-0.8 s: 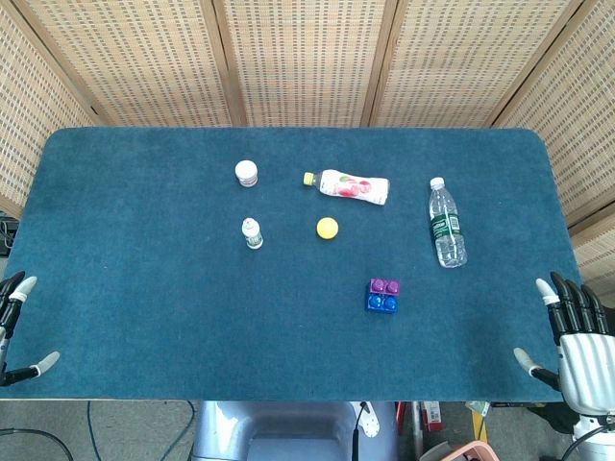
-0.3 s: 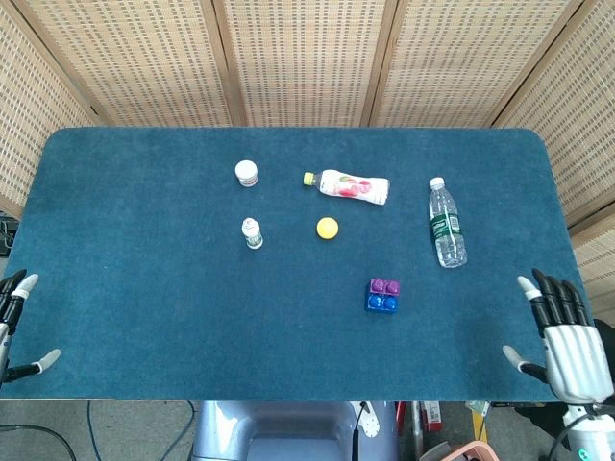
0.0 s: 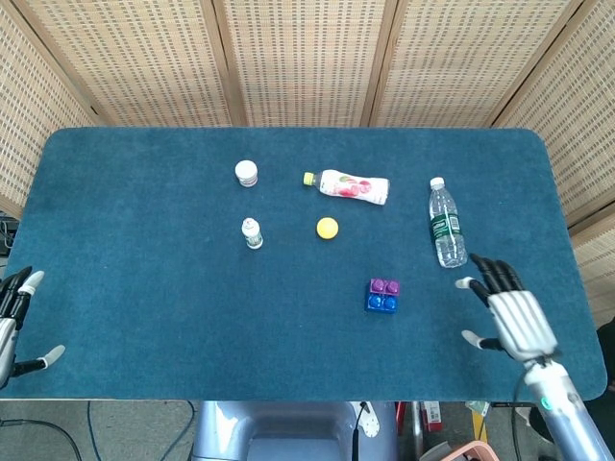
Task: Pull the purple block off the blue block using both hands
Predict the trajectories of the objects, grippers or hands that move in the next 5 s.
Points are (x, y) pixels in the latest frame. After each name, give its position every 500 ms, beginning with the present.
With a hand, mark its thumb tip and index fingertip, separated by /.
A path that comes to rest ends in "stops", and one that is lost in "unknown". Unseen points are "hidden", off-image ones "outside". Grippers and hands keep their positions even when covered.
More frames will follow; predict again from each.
purple block: (384, 287) (384, 287) (384, 287) (384, 287) (384, 288) (381, 287) (355, 273) (325, 252) (304, 229) (293, 224) (289, 227)
blue block: (381, 299) (381, 299) (381, 299) (381, 299) (381, 299) (378, 298) (347, 283) (311, 262) (286, 240) (274, 235) (270, 239)
left robot hand: (63, 348)/(43, 273) (68, 342)/(48, 269) (68, 341)/(50, 268) (69, 341)/(52, 268) (69, 341)/(52, 268) (71, 341)/(54, 268) (102, 320)/(94, 247) (159, 294)/(160, 217) (212, 271)/(214, 190) (235, 251)/(241, 201) (256, 255)/(263, 207)
right robot hand: (462, 332)/(456, 284) (399, 304)/(389, 268) (380, 297)/(374, 271) (377, 295)/(373, 276) (380, 296)/(374, 278) (376, 295)/(372, 276) (351, 282)/(348, 261) (320, 261)/(320, 239) (299, 238)/(301, 216) (289, 232)/(292, 211) (285, 235)/(287, 214)

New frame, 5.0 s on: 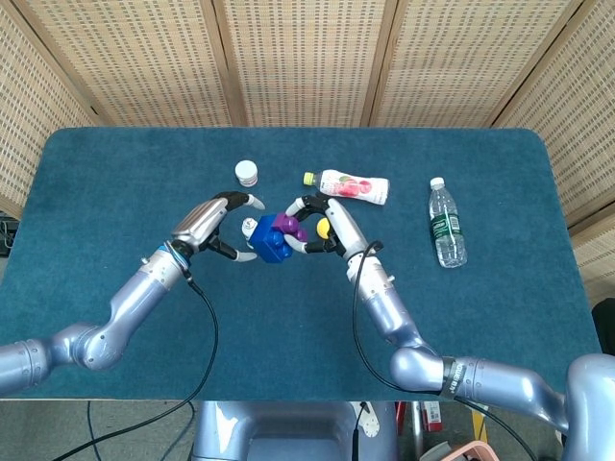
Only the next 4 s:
purple block: (289, 227) (288, 228) (288, 229) (296, 226) (319, 232) (350, 256) (354, 272) (324, 267) (314, 267)
blue block: (270, 239) (269, 240) (269, 241) (258, 236) (222, 234) (184, 247) (176, 280) (188, 312) (184, 314)
left robot hand: (256, 255)/(263, 207) (259, 262)/(268, 214) (264, 260)/(269, 215) (255, 255)/(258, 213) (217, 253)/(222, 212) (177, 266)/(185, 226) (147, 275)/(150, 221) (103, 288)/(86, 214) (63, 315)/(30, 242)
right robot hand: (285, 235)/(287, 214) (284, 237)/(286, 216) (284, 238)/(286, 217) (292, 235)/(295, 213) (316, 239)/(318, 218) (347, 265)/(344, 243) (376, 282)/(362, 243) (426, 290)/(412, 227) (478, 307)/(479, 241)

